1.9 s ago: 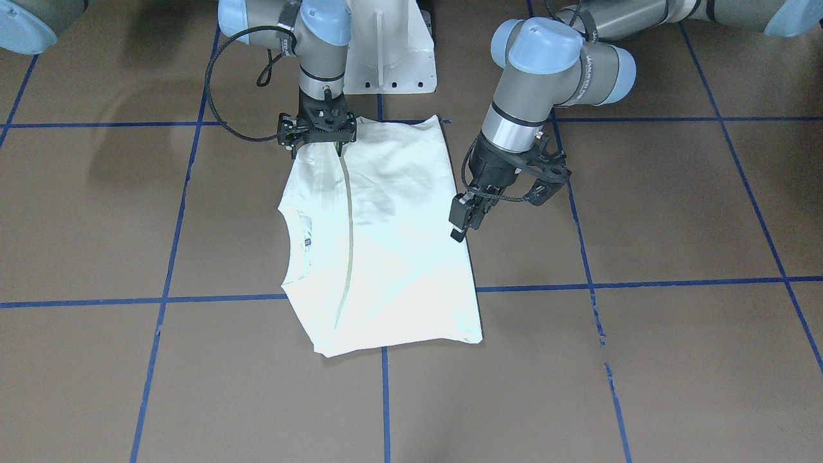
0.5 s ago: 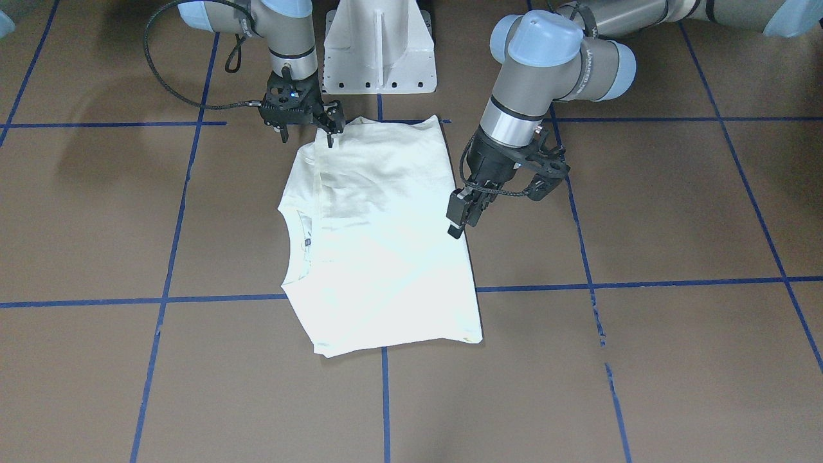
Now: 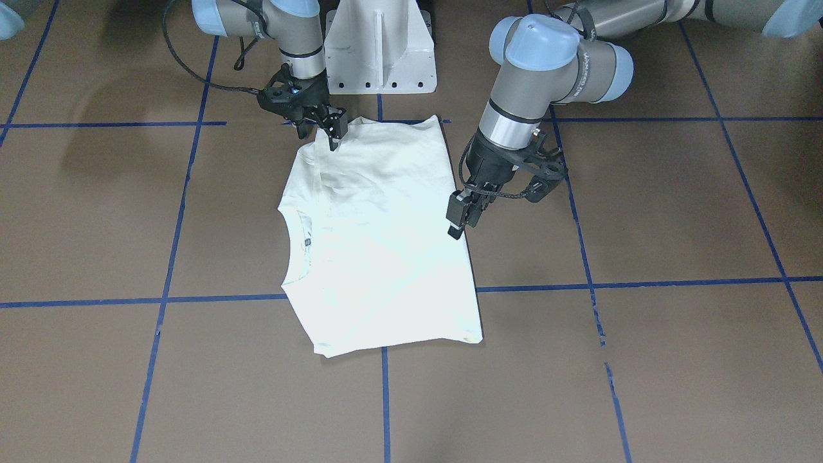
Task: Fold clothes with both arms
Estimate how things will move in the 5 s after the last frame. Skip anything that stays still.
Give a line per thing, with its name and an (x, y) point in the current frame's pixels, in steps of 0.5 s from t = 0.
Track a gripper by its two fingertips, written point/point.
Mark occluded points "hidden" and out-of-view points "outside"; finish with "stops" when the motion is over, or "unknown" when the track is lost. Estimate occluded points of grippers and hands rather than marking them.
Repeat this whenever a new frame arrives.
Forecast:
white T-shirt: (379, 239) (379, 239) (379, 239) (379, 239) (379, 239) (379, 239) (379, 239) (379, 237) (379, 224) (378, 211) (376, 193)
robot's left gripper: (468, 227)/(453, 238) (467, 225)/(452, 236) (468, 224)/(452, 235) (457, 196)/(441, 207) (450, 135)/(435, 146) (447, 121)/(432, 132) (447, 122)/(434, 133) (441, 118)/(430, 127) (433, 117)/(433, 118) (423, 74)/(423, 75) (426, 47)/(426, 47)
robot's right gripper: (335, 152)/(304, 141) (329, 156)/(310, 148) (321, 151)/(320, 150) (324, 144)/(323, 143) (324, 141)/(323, 141) (324, 142)/(323, 141) (325, 141)/(324, 141) (325, 141)/(324, 140) (325, 140)/(324, 140) (320, 105)/(319, 105) (313, 79)/(312, 78)

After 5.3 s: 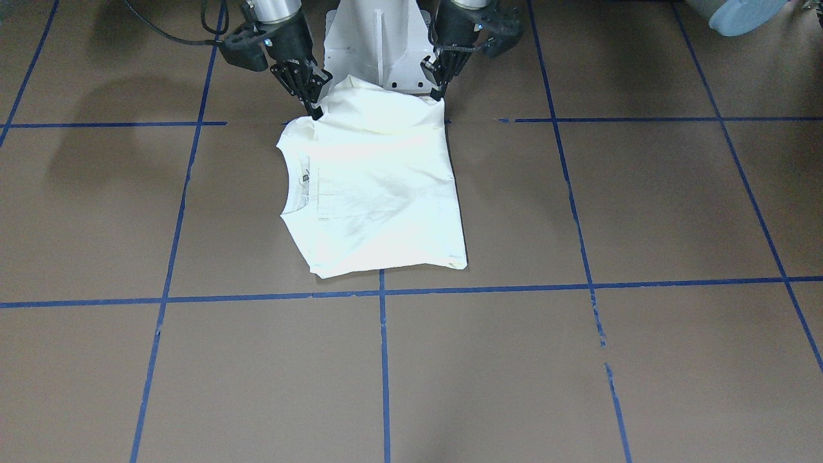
white T-shirt: (375, 181) (377, 197) (379, 212) (381, 225) (382, 228) (382, 228) (381, 225) (380, 223) (379, 221) stops
robot's left gripper: (435, 97)/(435, 98) (440, 161)/(439, 161) (445, 210)/(444, 210) (448, 230)/(447, 230) (458, 223)/(450, 226) (468, 212)/(468, 212) (447, 209)/(447, 209) (423, 172)/(423, 172) (425, 148)/(425, 148) (430, 130)/(430, 130) (453, 162)/(451, 163)
robot's right gripper: (318, 119)/(317, 119) (317, 176)/(316, 176) (322, 216)/(320, 216) (320, 236)/(318, 235) (316, 241)/(315, 240) stops

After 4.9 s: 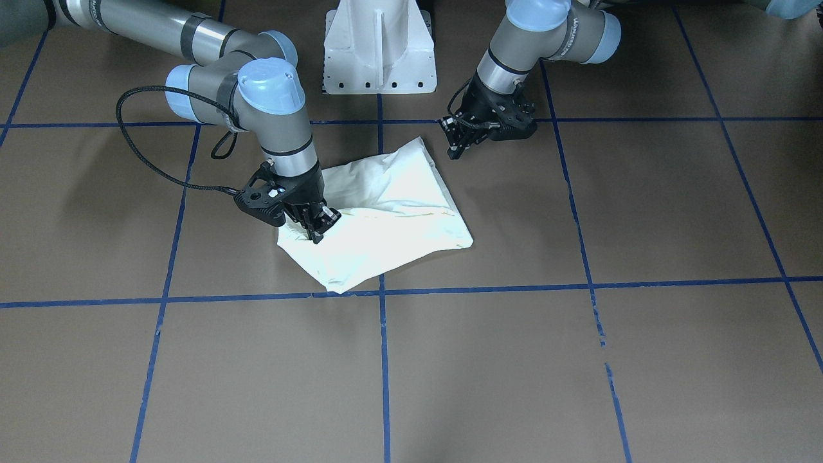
white T-shirt: (377, 217) (377, 217) (377, 217) (377, 217) (382, 223) (388, 230) (394, 236) (399, 244) stops
robot's left gripper: (452, 158)/(451, 158) (451, 182)/(442, 183) (445, 193)/(437, 194) (442, 198)/(435, 199) (444, 205)/(444, 205) (455, 216)/(455, 216) (470, 235)/(469, 236) (482, 255)/(480, 256) (479, 241)/(466, 244) (462, 220)/(462, 220) (480, 214)/(480, 214)
robot's right gripper: (318, 244)/(317, 244) (318, 245)/(317, 244) (318, 245)/(317, 244) (318, 245)/(317, 244) (320, 245)/(318, 244) (326, 256)/(325, 256) (332, 279)/(319, 273) (354, 273)/(314, 256) (355, 256)/(314, 241) (352, 251)/(310, 236) (347, 252)/(306, 236)

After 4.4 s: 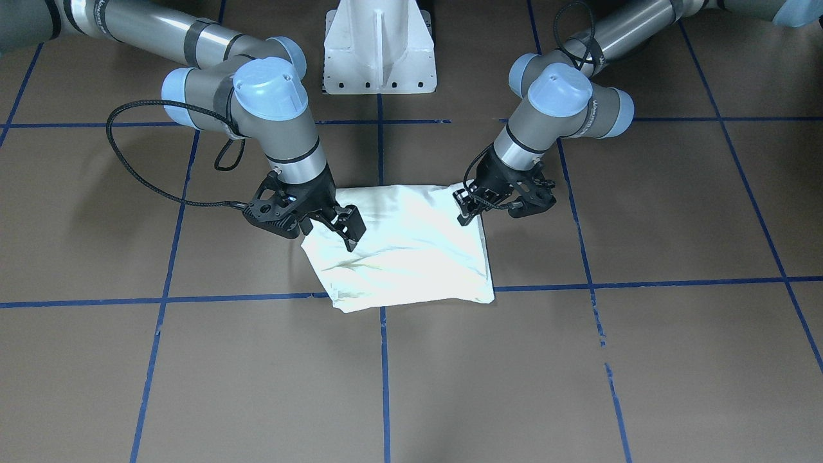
robot's left gripper: (461, 224)/(461, 224) (475, 215)/(474, 215) (506, 203)/(505, 203) (572, 197)/(572, 197) (689, 185)/(689, 184) (809, 192)/(801, 191) outside/(803, 182) outside outside outside outside/(817, 161)
robot's right gripper: (352, 251)/(311, 236) (349, 251)/(308, 236) (317, 249)/(276, 235) (224, 247)/(179, 237) (85, 245)/(31, 241) outside outside outside outside stops

